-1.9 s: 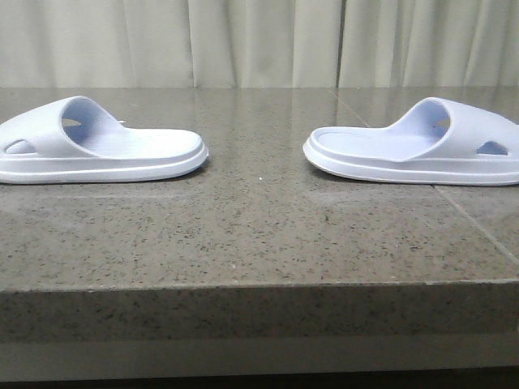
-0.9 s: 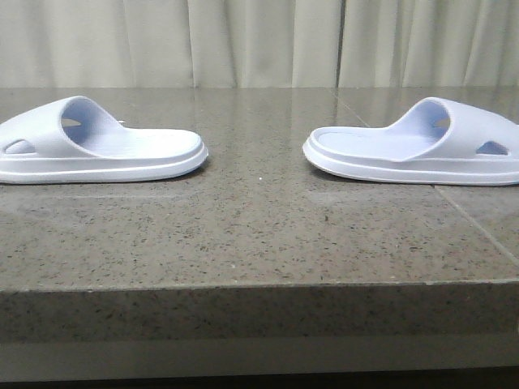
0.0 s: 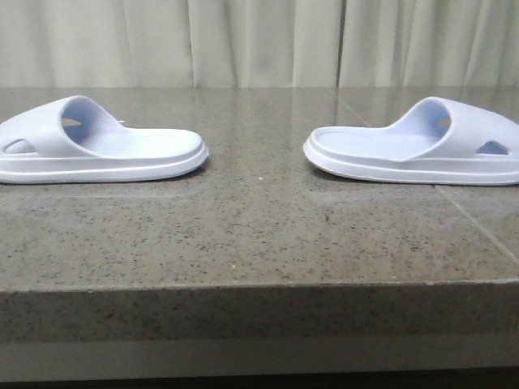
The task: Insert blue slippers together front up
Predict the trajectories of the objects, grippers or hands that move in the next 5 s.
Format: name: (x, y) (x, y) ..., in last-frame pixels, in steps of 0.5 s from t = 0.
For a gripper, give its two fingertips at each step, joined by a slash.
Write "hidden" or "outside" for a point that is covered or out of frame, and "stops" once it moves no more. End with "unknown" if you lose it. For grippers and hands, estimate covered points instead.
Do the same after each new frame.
light blue slipper: (91, 148) (91, 148) (91, 148) (91, 148) (91, 148) (91, 148) (91, 148) (91, 148) (93, 145) (99, 138) (103, 124)
left gripper: outside outside outside outside outside outside outside outside (10, 116)/(0, 141) (13, 104)/(0, 121) (14, 64)/(0, 83)

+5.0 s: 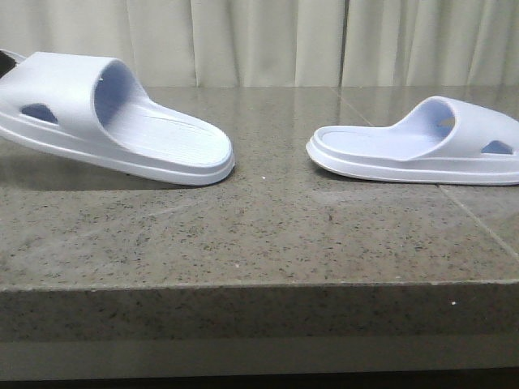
light blue slipper: (103, 124) (102, 125) (102, 125) (102, 125) (104, 122) (165, 143) (200, 153) (225, 158) (235, 160) stops
light blue slipper: (425, 148) (425, 148) (425, 148) (425, 148) (426, 144) (451, 106) (410, 105) (348, 117) (320, 122) (314, 123) (311, 124)
left gripper: (14, 64)/(0, 83) (13, 66)/(0, 83) (13, 66)/(0, 83) (13, 66)/(0, 83) (16, 62)/(0, 81) (70, 98)/(43, 112) (103, 121)/(75, 133) (128, 137)/(101, 148) (137, 143)/(112, 154) stops
right gripper: outside outside outside (517, 121)/(517, 152) outside outside outside (408, 92)/(436, 105) (406, 93)/(434, 107) (403, 95)/(430, 111) (401, 96)/(427, 115)

